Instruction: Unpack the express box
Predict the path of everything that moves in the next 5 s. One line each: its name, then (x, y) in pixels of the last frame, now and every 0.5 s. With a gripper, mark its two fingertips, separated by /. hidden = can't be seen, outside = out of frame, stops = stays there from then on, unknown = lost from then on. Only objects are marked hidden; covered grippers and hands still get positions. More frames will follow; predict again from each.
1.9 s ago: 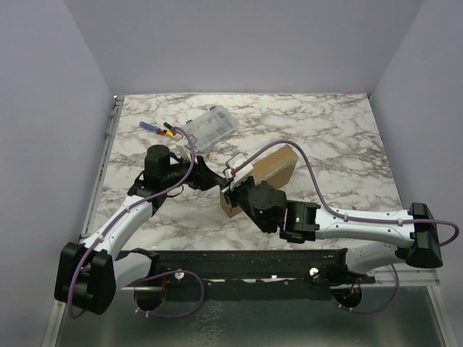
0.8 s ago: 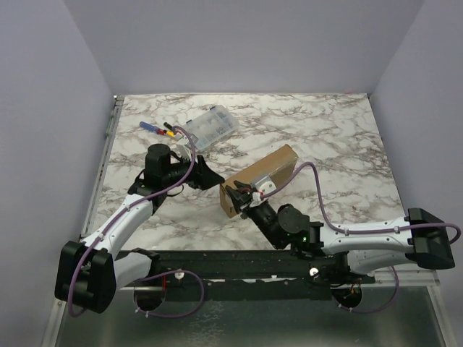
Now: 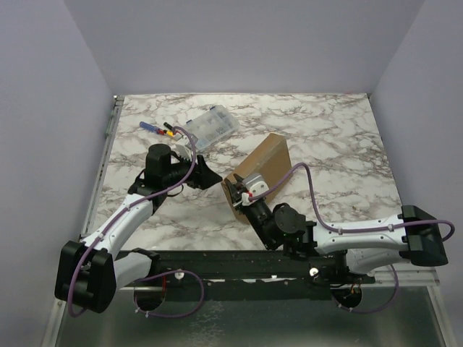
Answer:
brown cardboard box: (258, 176) (262, 182) (265, 181) (265, 182) (265, 182) (265, 182) (265, 182) (265, 181) (259, 182) (249, 183) (259, 190)
red utility knife: (236, 195) (236, 188) (232, 188) (232, 187) (239, 185) hidden hidden (326, 174) (319, 175) (306, 177) (298, 178)
robot's left gripper: (213, 174)/(222, 177) (212, 175)/(222, 179) (211, 180)/(223, 180) (206, 174)/(221, 172) (209, 166)/(224, 165) (230, 152)/(247, 159) (266, 153)/(283, 170) (266, 160)/(284, 177) (247, 156)/(263, 160) (231, 175)/(242, 167) (237, 189)/(253, 179)
robot's right gripper: (226, 177)/(232, 174) (225, 172)/(231, 168) (223, 173)/(229, 169) (221, 171)/(227, 168) (234, 166)/(240, 163) (316, 131)/(323, 131) (335, 153)/(341, 155) (335, 160)/(341, 162) (329, 158)/(334, 160) (309, 161)/(315, 162) (299, 164)/(304, 164)

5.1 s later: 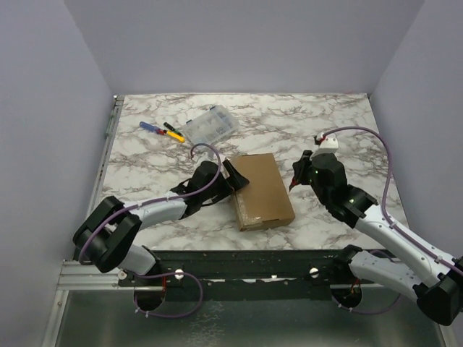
brown cardboard box: (262, 192) (257, 194) (257, 194) (257, 194) (257, 195) (257, 200) (254, 204) (254, 204) (246, 202) stops
red utility knife: (297, 179) (277, 174) (245, 166) (233, 158) (234, 158) (238, 160) (237, 171) (237, 174) (229, 177) (224, 173) (222, 173)
robot's left gripper: (229, 191)/(247, 180) (202, 172)/(219, 164) (217, 161)/(227, 158) (218, 161)/(225, 159) (222, 161)/(227, 159) (216, 171)/(221, 170) (219, 164)/(232, 161) (222, 174)/(233, 172) (215, 176)/(225, 171) (207, 171)/(216, 166) (209, 176)/(218, 170)
robot's right gripper: (296, 163)/(301, 163) (274, 158)/(278, 157) (239, 153)/(244, 151) (230, 144)/(235, 143) (231, 143)/(236, 142) (234, 148)/(239, 147) (232, 159)/(236, 157) (231, 164)/(236, 161) (221, 167)/(225, 164) (215, 163)/(220, 160) (214, 162)/(218, 159)

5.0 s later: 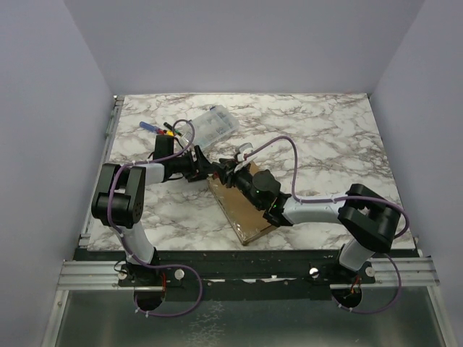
brown cardboard box: (244, 202) (244, 202) (244, 201) (245, 201) (245, 201) (245, 201) (249, 199) (250, 198) (250, 198) (251, 198) (254, 196)
red utility knife: (222, 173) (219, 173) (218, 173) (217, 174) (216, 175) (216, 176) (217, 184) (220, 188) (220, 188) (221, 188) (224, 191)
robot's left gripper: (209, 176)/(218, 170) (211, 174)/(217, 170) (211, 174)/(217, 170) (211, 174)/(217, 170) (212, 174)/(217, 170) (212, 174)/(217, 170) (212, 174)/(217, 171) (208, 174)/(217, 169) (195, 168)/(206, 161) (205, 187)/(215, 180) (209, 187)/(218, 181)
robot's right gripper: (214, 162)/(218, 159) (211, 163)/(215, 160) (209, 162)/(213, 159) (207, 163)/(212, 160) (207, 164)/(212, 161) (206, 166)/(211, 164) (207, 173)/(212, 170) (211, 179)/(216, 176) (212, 178)/(216, 175) (212, 179)/(217, 176) (216, 180)/(220, 178)

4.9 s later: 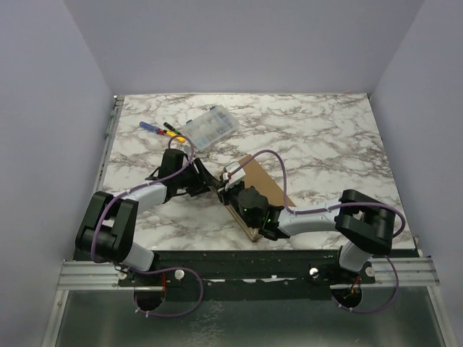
red utility knife: (223, 189) (231, 196) (236, 205) (239, 218) (246, 224) (248, 226) (248, 226) (250, 228) (246, 222) (242, 210) (298, 157)
robot's left gripper: (209, 188)/(217, 182) (208, 181)/(217, 175) (208, 178)/(217, 172) (208, 178)/(218, 172) (208, 178)/(218, 172) (202, 174)/(219, 167) (208, 188)/(225, 182) (208, 188)/(224, 182) (207, 186)/(224, 180) (204, 184)/(222, 179) (210, 172)/(230, 168)
robot's right gripper: (214, 180)/(219, 177) (223, 187)/(228, 184) (231, 200)/(235, 197) (235, 212)/(240, 209) (241, 216)/(246, 213) (240, 218)/(245, 215) (241, 218)/(246, 215) (242, 219)/(247, 216) (239, 217)/(244, 214) (235, 198)/(240, 194) (301, 143)/(306, 143)

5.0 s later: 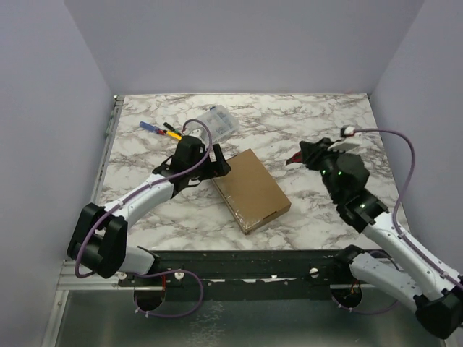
brown cardboard box: (251, 191) (251, 191) (251, 191) (251, 191) (251, 191) (251, 191) (259, 182) stops
red utility knife: (299, 157) (315, 179) (317, 175) (314, 171) (313, 173) hidden (323, 175) stops
robot's left gripper: (210, 172)/(230, 168) (211, 173)/(229, 170) (215, 193)/(228, 187) (219, 194)/(231, 187) (220, 196)/(231, 189) (219, 201)/(230, 195) (231, 179)/(247, 176) (217, 195)/(235, 194) (221, 202)/(238, 200) (224, 204)/(239, 202) (225, 202)/(236, 200)
robot's right gripper: (302, 142)/(307, 143) (322, 170)/(323, 174) (326, 168)/(325, 172) (324, 156)/(322, 176) (301, 170)/(313, 187) (278, 176)/(295, 179) (272, 192)/(288, 196) (275, 189)/(293, 194) stops

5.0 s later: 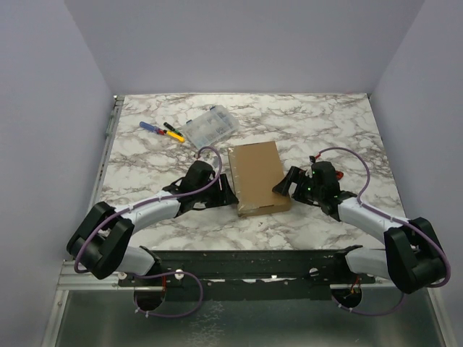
robot's left gripper: (225, 202)/(236, 200) (218, 201)/(230, 199) (210, 200)/(228, 198) (214, 152)/(230, 146) (219, 151)/(232, 148) (223, 155)/(231, 154) (220, 156)/(228, 155) (217, 157)/(224, 156) (213, 159)/(218, 158) (210, 161)/(221, 160) (209, 176)/(223, 174)

